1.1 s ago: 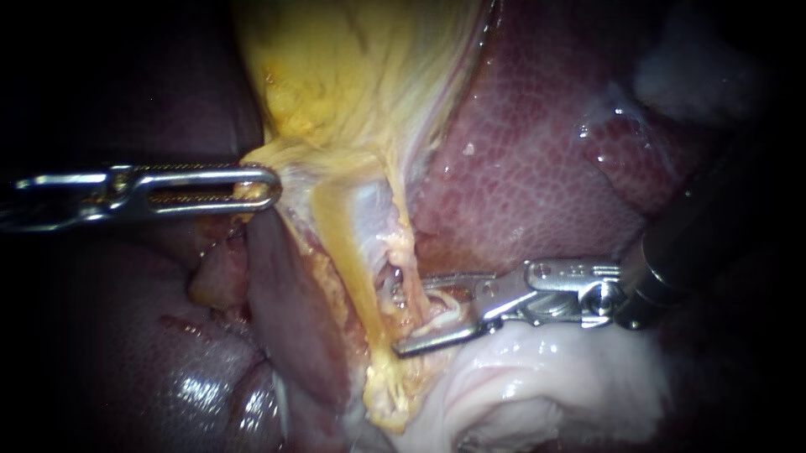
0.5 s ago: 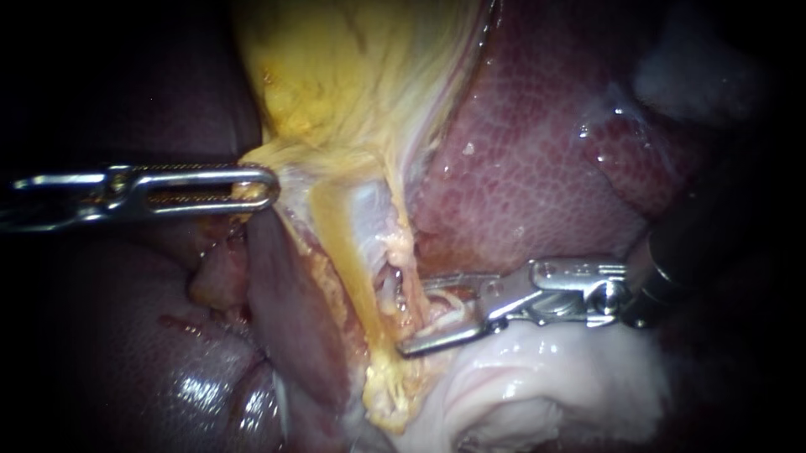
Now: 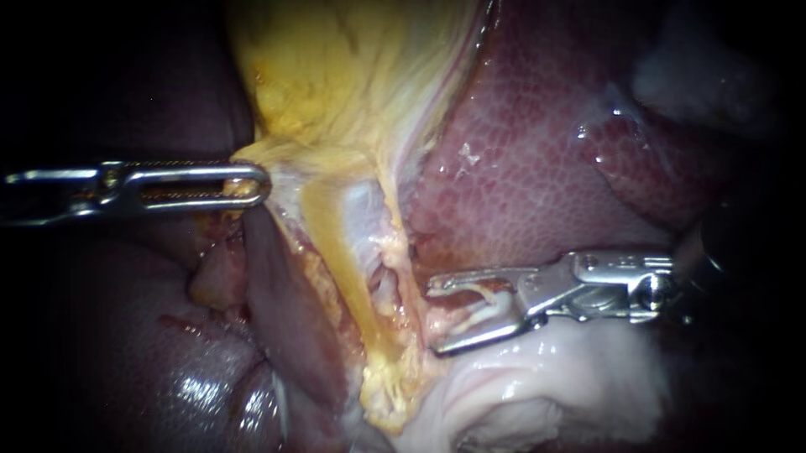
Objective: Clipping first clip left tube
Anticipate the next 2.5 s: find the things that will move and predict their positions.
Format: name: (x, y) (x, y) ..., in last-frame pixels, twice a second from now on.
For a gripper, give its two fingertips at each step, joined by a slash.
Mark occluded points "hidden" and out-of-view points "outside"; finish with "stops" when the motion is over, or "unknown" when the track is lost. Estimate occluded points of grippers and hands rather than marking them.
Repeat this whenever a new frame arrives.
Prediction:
white surgical clip: (480, 308) (465, 323) (422, 323) (397, 326) (384, 349) (364, 375)
right gripper: (436, 349)/(427, 286) (424, 366)/(414, 300) (383, 364)/(384, 300) (358, 364)/(363, 302) (352, 391)/(346, 328) (338, 412)/(321, 358)

